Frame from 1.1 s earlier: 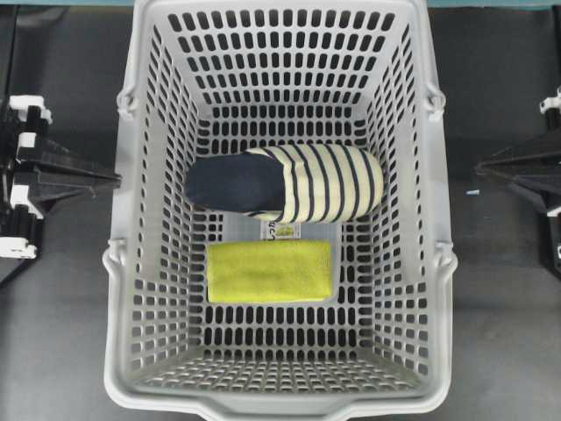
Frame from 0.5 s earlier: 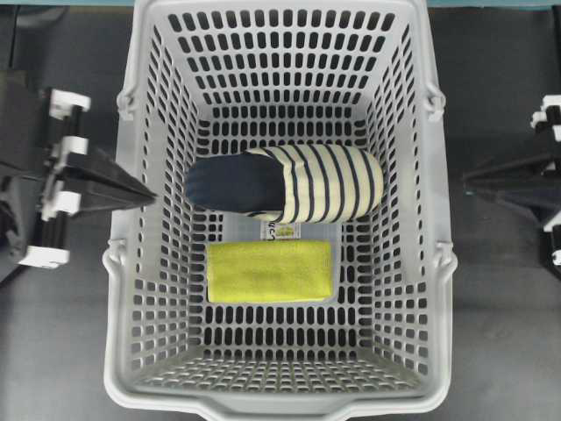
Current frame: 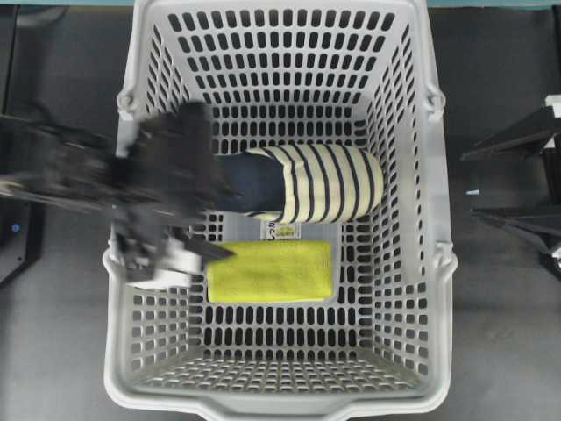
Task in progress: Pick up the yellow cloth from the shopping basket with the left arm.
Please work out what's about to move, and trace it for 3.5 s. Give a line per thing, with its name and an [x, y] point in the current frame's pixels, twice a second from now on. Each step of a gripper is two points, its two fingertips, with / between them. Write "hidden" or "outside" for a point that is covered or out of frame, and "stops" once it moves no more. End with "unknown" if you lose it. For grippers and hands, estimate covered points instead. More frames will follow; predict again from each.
yellow cloth: [269, 271] [269, 271] [269, 270] [273, 263] [279, 237] [280, 229] stops
robot's left gripper: [254, 192]/[246, 259] [293, 246]/[287, 308] [290, 259]/[285, 307] [304, 270]/[303, 286] [314, 240]/[311, 259] [315, 228]/[312, 246] stops
robot's right gripper: [479, 245]/[471, 173] [481, 245]/[473, 172] [483, 247]/[473, 174] [489, 246]/[479, 173] [491, 246]/[481, 174] [491, 245]/[481, 173] stops

